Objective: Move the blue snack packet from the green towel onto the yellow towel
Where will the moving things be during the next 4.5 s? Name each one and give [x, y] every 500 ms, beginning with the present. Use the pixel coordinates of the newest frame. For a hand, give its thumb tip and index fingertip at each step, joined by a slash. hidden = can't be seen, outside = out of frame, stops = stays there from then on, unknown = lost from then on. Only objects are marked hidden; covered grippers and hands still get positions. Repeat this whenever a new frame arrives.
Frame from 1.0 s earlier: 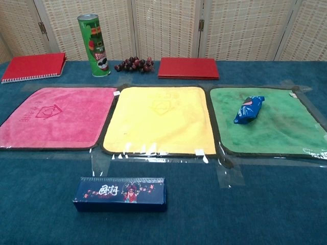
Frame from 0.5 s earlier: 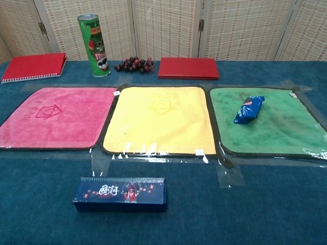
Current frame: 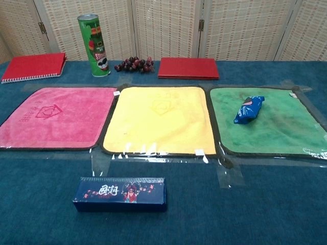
blue snack packet: [249, 110] [249, 110] [249, 110] [249, 110] [249, 110] [249, 110] [236, 111] [200, 114] [189, 115] [184, 115]
robot hand: outside [326, 82]/[298, 31] [280, 89]/[251, 46] [269, 94]/[242, 56] [270, 99]/[244, 63] [264, 105]/[239, 69] [246, 107]/[221, 71] [207, 106]/[184, 67] [218, 104]/[190, 62] [285, 82]/[258, 34]

